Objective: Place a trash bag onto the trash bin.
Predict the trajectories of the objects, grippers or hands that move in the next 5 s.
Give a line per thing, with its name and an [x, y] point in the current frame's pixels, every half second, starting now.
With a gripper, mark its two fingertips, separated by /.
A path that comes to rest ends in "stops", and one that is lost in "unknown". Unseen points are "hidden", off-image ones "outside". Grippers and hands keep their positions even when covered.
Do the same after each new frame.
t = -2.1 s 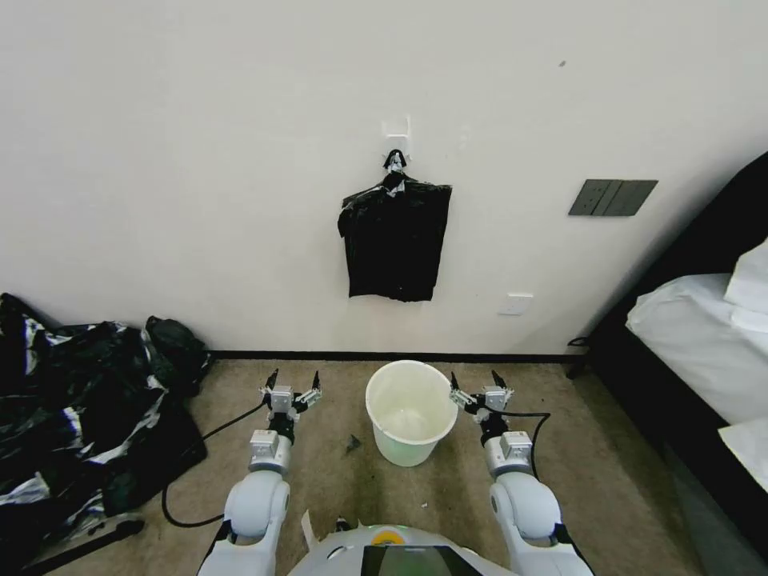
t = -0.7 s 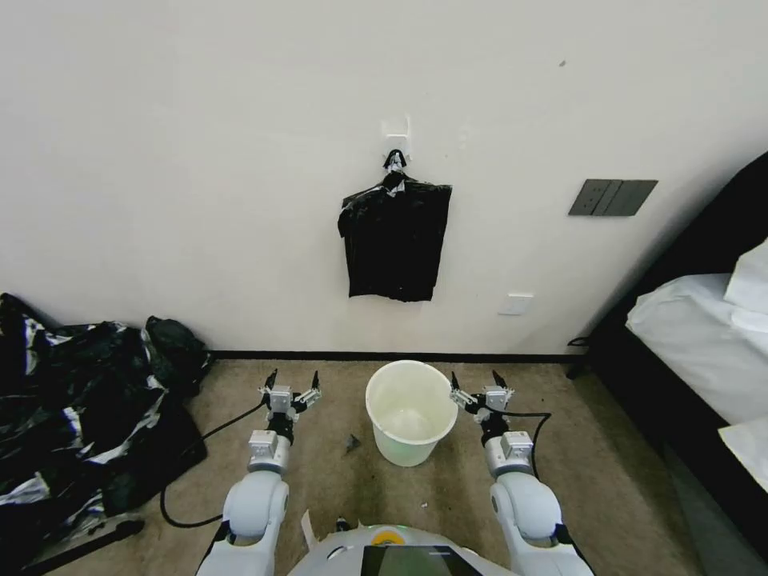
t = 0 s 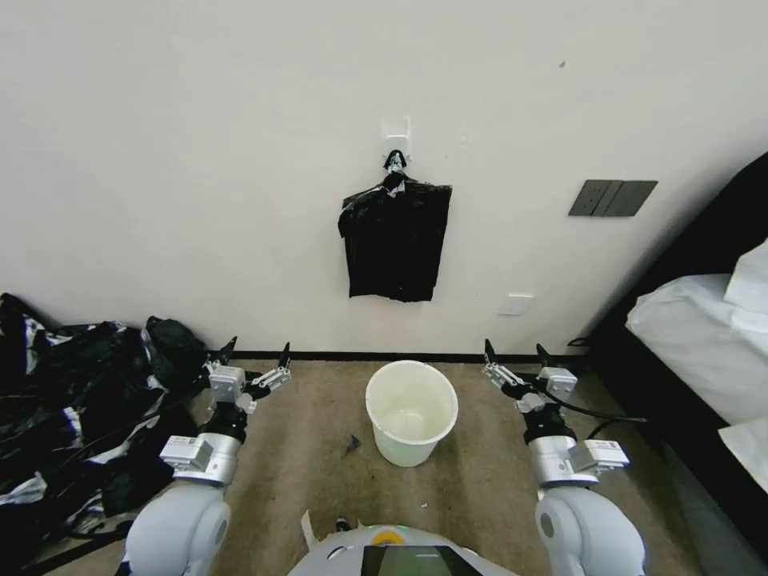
robot's right gripper: [538, 346]/[489, 341] [528, 344]/[483, 337] [461, 309]/[440, 294] [425, 242]/[421, 208] [408, 208]/[401, 171] [394, 193]/[386, 152] [399, 194]/[393, 159] [393, 187]/[392, 174] [391, 187]/[391, 187] [386, 217]/[386, 217] [382, 256]/[382, 256]

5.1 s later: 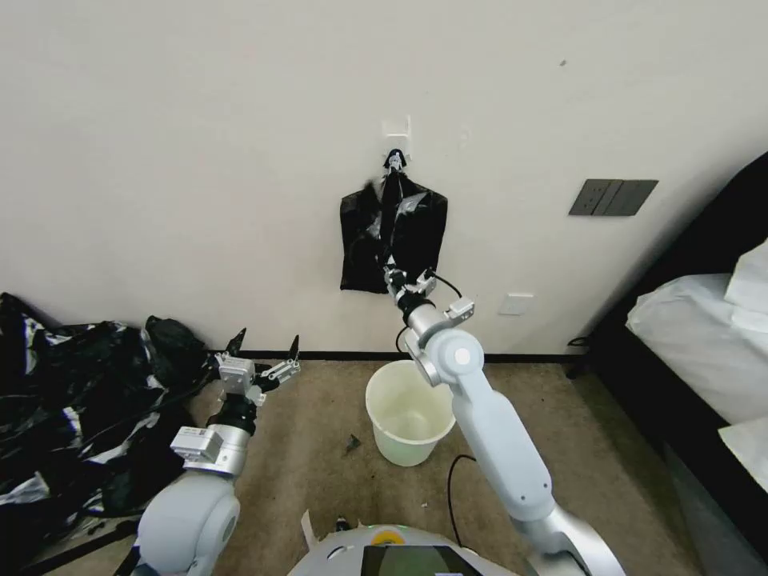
robot's left gripper: [246, 330]/[297, 336] [247, 329]/[298, 336] [253, 329]/[303, 336] [260, 325]/[310, 334] [308, 275]/[352, 295] [342, 245]/[383, 268] [345, 235]/[380, 255] [350, 231]/[364, 238] [350, 231]/[351, 231] [353, 234]/[354, 234] [353, 238]/[353, 238]
robot's right gripper: [381, 261]/[381, 261] [383, 288]/[383, 288] [387, 313]/[387, 313] [387, 321]/[387, 321] [377, 300]/[377, 300] [376, 300]/[376, 300] [373, 301]/[373, 301] [375, 303]/[375, 303] [391, 309]/[381, 305] [430, 286]/[393, 293] [430, 235]/[389, 265]

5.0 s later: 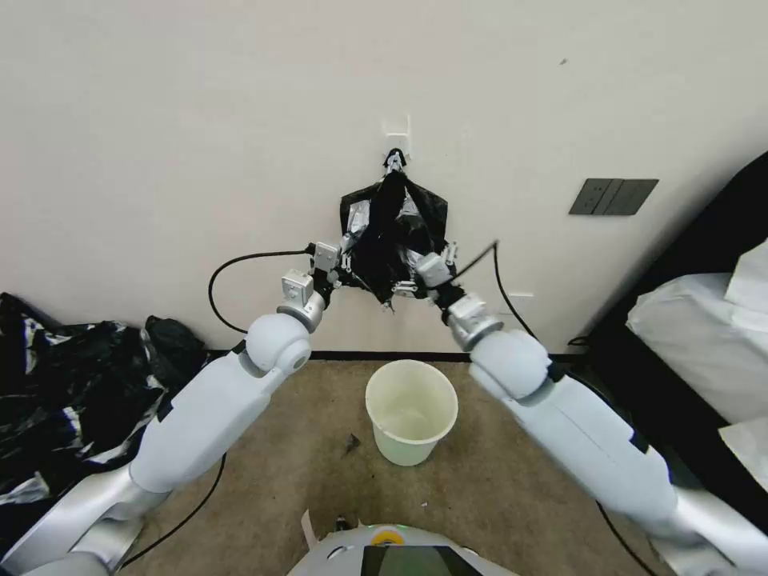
black trash bag: [392, 239] [392, 239] [392, 241] [393, 241] [394, 240] [394, 239] [395, 238] [402, 272] [411, 305] [408, 342] [415, 348]
robot's left gripper: [353, 238]/[353, 238] [358, 238]/[358, 238] [358, 235]/[358, 235] [360, 235]/[360, 235] [360, 239]/[360, 240] [359, 243]/[359, 243] [358, 241]/[358, 241] [364, 282]/[364, 283] [371, 304]/[372, 304] [373, 333]/[373, 333] [381, 343]/[381, 343]
robot's right gripper: [430, 235]/[389, 265] [418, 215]/[387, 253] [421, 223]/[398, 257] [425, 230]/[411, 250] [432, 233]/[430, 235] [421, 230]/[421, 230] [435, 224]/[435, 224] [449, 261]/[449, 261] [452, 283]/[452, 283] [443, 321]/[443, 321] [447, 333]/[447, 333]

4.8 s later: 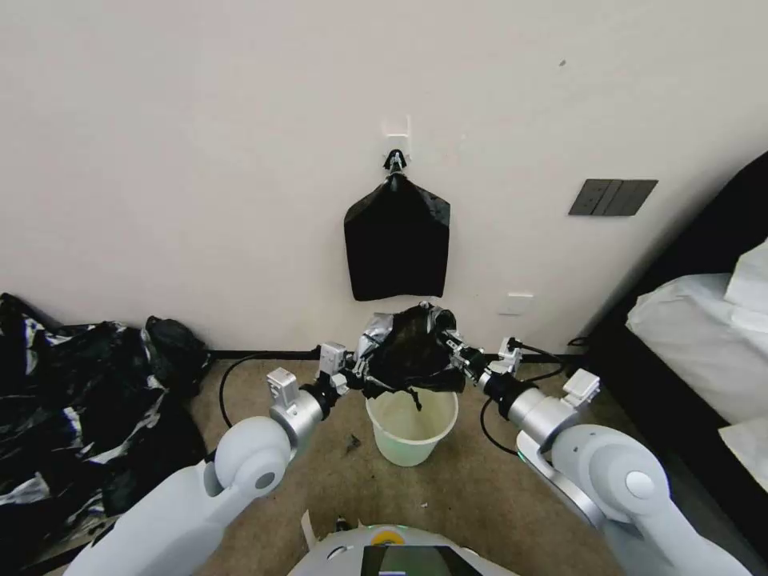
black trash bag: [410, 352] [422, 343] [420, 356] [411, 364] [401, 374] [403, 393] [403, 402] [400, 425] [402, 427] stops
robot's left gripper: [378, 345]/[378, 345] [389, 326]/[389, 326] [388, 329]/[389, 329] [372, 358]/[372, 358] [358, 358]/[358, 358] [362, 384]/[362, 384] [354, 406]/[355, 406] [352, 427]/[353, 427] [358, 427]/[359, 427] [367, 422]/[367, 422] [367, 421]/[367, 421]
robot's right gripper: [441, 336]/[441, 335] [469, 321]/[469, 320] [468, 325]/[468, 325] [445, 343]/[445, 343] [431, 351]/[431, 351] [443, 380]/[443, 380] [457, 405]/[457, 405] [456, 427]/[456, 427] [456, 427]/[456, 427] [456, 422]/[456, 422] [450, 417]/[450, 417]

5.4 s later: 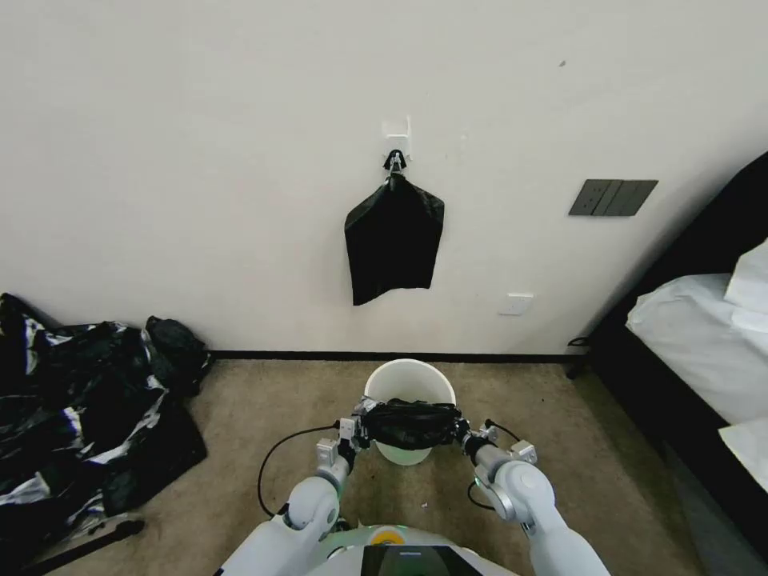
black trash bag: [409, 424] [409, 424] [409, 424] [410, 424] [412, 424] [413, 425] [413, 425] [413, 425] [413, 425] [409, 427] [387, 408]
pale green trash bin: [409, 410] [410, 409] [411, 408] [412, 407] [412, 407] [412, 407] [412, 407] [412, 407] [412, 407] [409, 408] [403, 395]
robot's left gripper: [370, 416]/[370, 416] [368, 423]/[377, 425] [350, 417]/[376, 425] [343, 412]/[376, 424] [340, 400]/[374, 410] [315, 359]/[355, 371] [298, 347]/[342, 358] [291, 338]/[337, 347] [293, 337]/[339, 345] stops
robot's right gripper: [447, 419]/[447, 419] [448, 427]/[443, 413] [467, 451]/[452, 421] [473, 451]/[455, 421] [484, 437]/[462, 411] [487, 363]/[456, 364] [441, 327]/[419, 343] [411, 345]/[397, 366] [415, 358]/[405, 373] [411, 365]/[409, 368] [419, 359]/[418, 359]

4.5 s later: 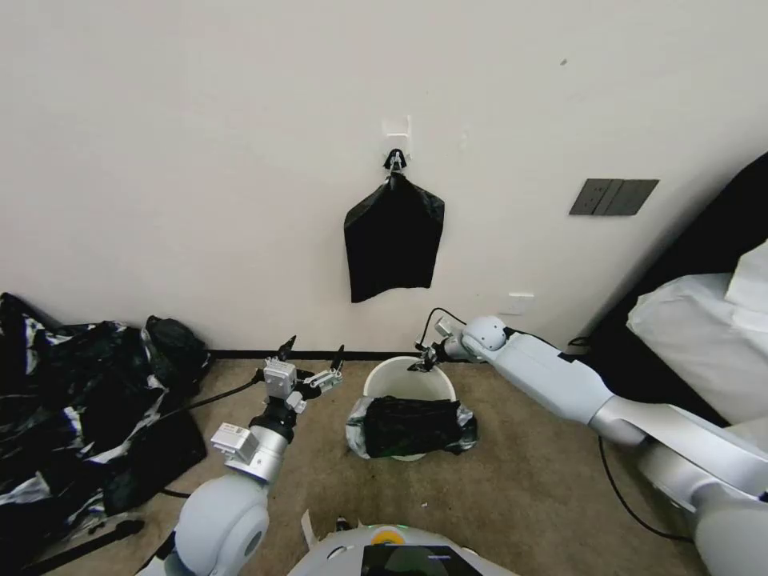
black trash bag: [409, 427] [387, 408] [387, 384] [388, 396] stops
pale green trash bin: [409, 408] [403, 395] [410, 383] [411, 398] [410, 403] stops
robot's left gripper: [296, 338]/[342, 346] [297, 338]/[344, 346] [299, 342]/[345, 348] [270, 338]/[316, 339] [268, 338]/[315, 338] [267, 336]/[314, 337] [257, 342]/[303, 341] [261, 343]/[307, 343] [267, 343]/[313, 344] [285, 348]/[329, 351] [319, 364]/[357, 372]
robot's right gripper: [411, 365]/[409, 368] [419, 359]/[418, 359] [445, 363]/[444, 363] [452, 390]/[451, 390] [452, 398]/[450, 397] [463, 383]/[442, 376] [424, 370]/[395, 367] [412, 389]/[387, 384] [401, 390]/[389, 387] [401, 384]/[401, 384] [403, 382]/[403, 382]

